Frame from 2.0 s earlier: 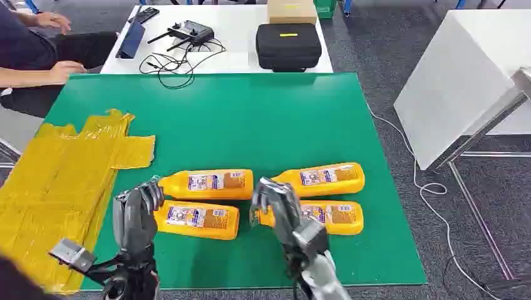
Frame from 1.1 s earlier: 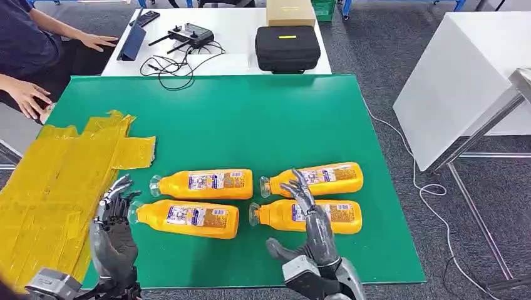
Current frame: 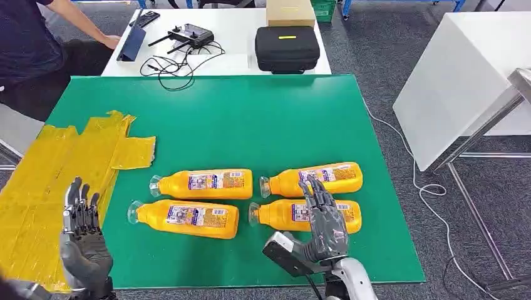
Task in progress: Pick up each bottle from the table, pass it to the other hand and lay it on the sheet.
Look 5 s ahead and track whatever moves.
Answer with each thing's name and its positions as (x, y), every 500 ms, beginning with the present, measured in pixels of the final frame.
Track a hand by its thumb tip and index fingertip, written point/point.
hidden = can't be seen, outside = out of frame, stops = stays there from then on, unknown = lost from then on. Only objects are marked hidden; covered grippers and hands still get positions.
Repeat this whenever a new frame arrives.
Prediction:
orange detergent bottle: (309, 216) (309, 216) (309, 216) (309, 216) (309, 216) (308, 215) (305, 206) (298, 199) (297, 198) (297, 196) (309, 196)
orange detergent bottle: (314, 181) (314, 181) (314, 181) (314, 181) (314, 181) (314, 180) (312, 178) (308, 169) stops
left robot hand: (70, 243)/(77, 178) (43, 258)/(57, 188) (56, 241)/(72, 175) (58, 240)/(72, 175) (68, 231)/(81, 170) (83, 217)/(97, 160) (96, 211)/(111, 155) (100, 211)/(115, 155) (100, 212)/(117, 154) (115, 206)/(126, 162) (137, 214)/(122, 172)
right robot hand: (284, 236)/(301, 182) (300, 235)/(323, 190) (323, 235)/(352, 201) (311, 236)/(335, 194) (312, 235)/(333, 192) (318, 231)/(339, 190) (312, 223)/(328, 180) (306, 215)/(317, 183) (305, 215)/(316, 182) (310, 221)/(319, 177) (323, 227)/(334, 167)
human hand on the left: outside (56, 114)/(56, 123) (22, 159)/(18, 170) (37, 143)/(34, 153) (46, 133)/(43, 143) (49, 127)/(46, 137) (48, 121)/(40, 133) (49, 121)/(41, 133) (51, 121)/(43, 133) (50, 118)/(42, 129) (52, 116)/(45, 126)

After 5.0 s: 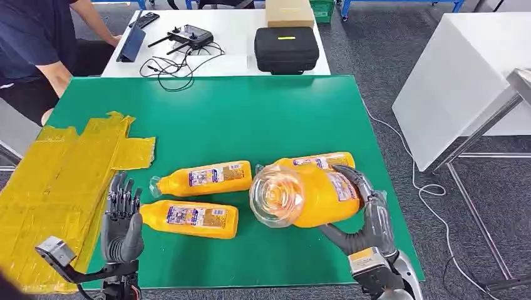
orange detergent bottle: (309, 196) (226, 135) (145, 177) (130, 193) (114, 209) (100, 210) (87, 200) (73, 191) (69, 195) (68, 203) (66, 211)
left robot hand: (137, 214)/(122, 172) (168, 206)/(138, 162) (187, 198)/(158, 148) (174, 207)/(147, 168) (161, 217)/(137, 188) (138, 219)/(117, 191) (111, 217)/(92, 184) (83, 214)/(66, 176) (79, 216)/(59, 177) (81, 219)/(55, 181) (83, 222)/(51, 184)
right robot hand: (323, 227)/(334, 167) (246, 171)/(253, 128) (192, 204)/(184, 160) (181, 219)/(170, 176) (170, 234)/(156, 192) (173, 237)/(159, 193) (187, 232)/(174, 183) (201, 227)/(189, 173) (207, 229)/(198, 177) (210, 232)/(206, 184) (214, 235)/(213, 191)

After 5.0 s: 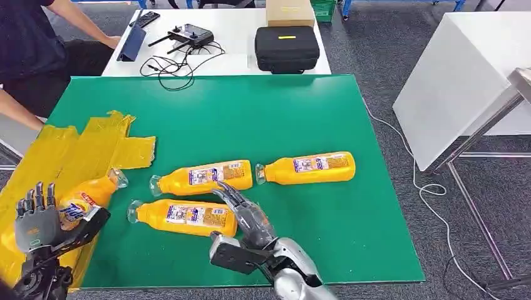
orange detergent bottle: (66, 211) (73, 201) (73, 201) (73, 201) (73, 201) (73, 201) (73, 201) (70, 176) (68, 123) (72, 87) (75, 66)
orange detergent bottle: (186, 219) (186, 219) (186, 219) (184, 219) (174, 231) (168, 236) (181, 208) (216, 156) (220, 147) (183, 158) (139, 185)
left robot hand: (83, 222)/(51, 184) (92, 211)/(79, 171) (90, 209)/(74, 166) (85, 207)/(64, 164) (80, 204)/(58, 166) (81, 190)/(57, 166) (89, 186)/(76, 165) (106, 198)/(103, 165) (141, 196)/(125, 156) (154, 193)/(138, 150) (142, 195)/(126, 152)
right robot hand: (214, 235)/(213, 191) (209, 222)/(212, 181) (192, 229)/(198, 190) (187, 248)/(200, 204) (189, 258)/(193, 213) (186, 259)/(189, 217) (201, 238)/(205, 196) (235, 202)/(242, 157) (235, 195)/(245, 150) (206, 203)/(214, 157) (168, 229)/(174, 182)
human hand on the left: (49, 126)/(48, 134) (54, 119)/(51, 128) (54, 119)/(51, 128) (51, 122)/(49, 131) (52, 121)/(50, 130) (40, 135)/(34, 146) (37, 160)/(24, 173) (59, 130)/(50, 142) (63, 78)/(60, 91) (67, 88)/(63, 100) (78, 78)/(90, 88)

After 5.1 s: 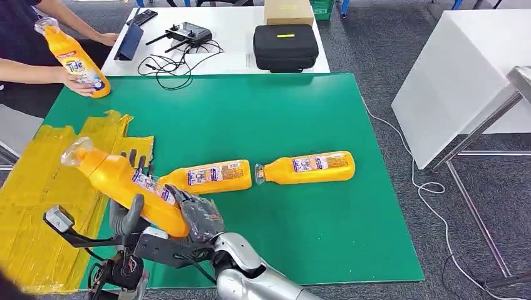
orange detergent bottle: (76, 61) (86, 55) (94, 56) stops
orange detergent bottle: (130, 191) (113, 203) (108, 206) (62, 190) (42, 189) (53, 191) (69, 193) (86, 195) (96, 192) stops
left robot hand: (139, 196)/(124, 152) (123, 207)/(110, 167) (118, 211)/(117, 184) (93, 195)/(40, 169) (68, 200)/(18, 167) (79, 203)/(43, 167) (100, 203)/(77, 168) (120, 204)/(110, 168) (121, 195)/(116, 158) (94, 157)/(88, 118) (94, 156)/(93, 105)
right robot hand: (161, 235)/(166, 186) (151, 243)/(152, 196) (148, 246)/(145, 200) (148, 232)/(152, 178) (194, 215)/(197, 169) (208, 213)/(213, 167) (211, 215)/(219, 167) (215, 217)/(225, 167) (234, 194)/(245, 149) (240, 186)/(248, 149) (230, 184)/(239, 150)
human hand on the left: (80, 76)/(95, 86) (80, 67)/(94, 88) (90, 72)/(105, 88) (63, 89)/(63, 100) (61, 90)/(57, 99) (63, 90)/(59, 99) (64, 90)/(61, 99) (66, 90)/(63, 99) (66, 89)/(62, 99) (62, 94)/(58, 103) (60, 118)/(55, 130)
human hand on the right: (109, 46)/(119, 41) (109, 46)/(119, 41) (109, 46)/(119, 42) (109, 48)/(118, 44) (108, 51)/(116, 45) (99, 51)/(106, 46) (87, 51)/(94, 46) (75, 51)/(83, 46) (73, 51)/(80, 46) stops

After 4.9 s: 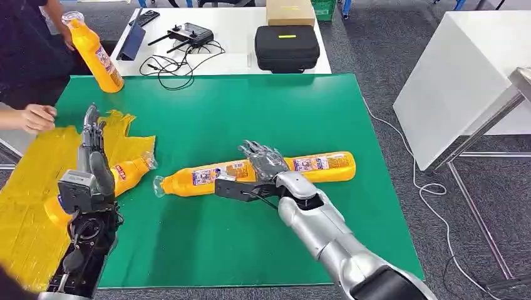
orange detergent bottle: (97, 190) (96, 187) (86, 154) (77, 114) (59, 79) (70, 81) stops
orange detergent bottle: (208, 179) (209, 178) (215, 176) (217, 176) (220, 175) (218, 178) (218, 181) (220, 181) (222, 185) (225, 186) (230, 184)
orange detergent bottle: (308, 169) (308, 169) (313, 169) (316, 169) (318, 169) (318, 169) (318, 169) (318, 169) (323, 168) (326, 167) (334, 175)
left robot hand: (96, 155)/(94, 104) (84, 160)/(90, 106) (69, 170)/(83, 113) (68, 186)/(84, 122) (72, 185)/(86, 120) (73, 189)/(88, 120) (74, 189)/(91, 120) (75, 191)/(92, 121) (76, 193)/(94, 122) (74, 202)/(96, 124) (75, 196)/(96, 119)
right robot hand: (231, 182)/(239, 148) (228, 189)/(238, 158) (230, 192)/(244, 160) (233, 193)/(247, 160) (233, 189)/(250, 156) (223, 185)/(242, 149) (218, 193)/(235, 158) (227, 200)/(243, 164) (232, 203)/(249, 167) (235, 203)/(251, 170) (240, 202)/(256, 168)
human hand on the left: (56, 112)/(54, 123) (76, 141)/(61, 161) (86, 100)/(80, 112) (74, 105)/(67, 120) (52, 88)/(71, 97) (59, 78)/(71, 87) (44, 42)/(55, 56) (37, 19)/(47, 37) stops

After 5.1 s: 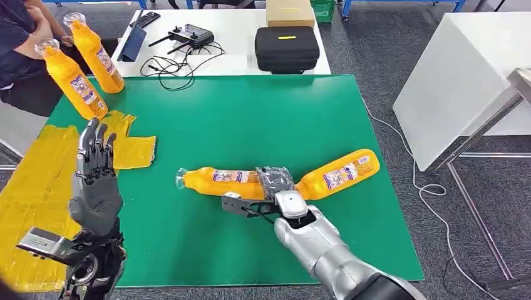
orange detergent bottle: (231, 184) (216, 140) (199, 122) (151, 134) (135, 152) (119, 169) (101, 179) (79, 173) (69, 179) (74, 190) (83, 200)
left robot hand: (75, 196)/(95, 119) (112, 180)/(124, 138) (137, 178)/(134, 147) (151, 175)/(137, 146) (144, 180)/(132, 149) (138, 184)/(127, 152) (126, 185)/(109, 154) (105, 179)/(67, 155) (90, 194)/(65, 160) (93, 203)/(76, 165) (103, 207)/(88, 169)
right robot hand: (241, 201)/(256, 168) (243, 164)/(254, 131) (233, 153)/(241, 114) (193, 166)/(200, 128) (181, 183)/(186, 144) (170, 201)/(173, 161) (171, 200)/(173, 159) (198, 165)/(204, 122) (227, 148)/(230, 105) (254, 175)/(254, 124) (280, 215)/(276, 155)

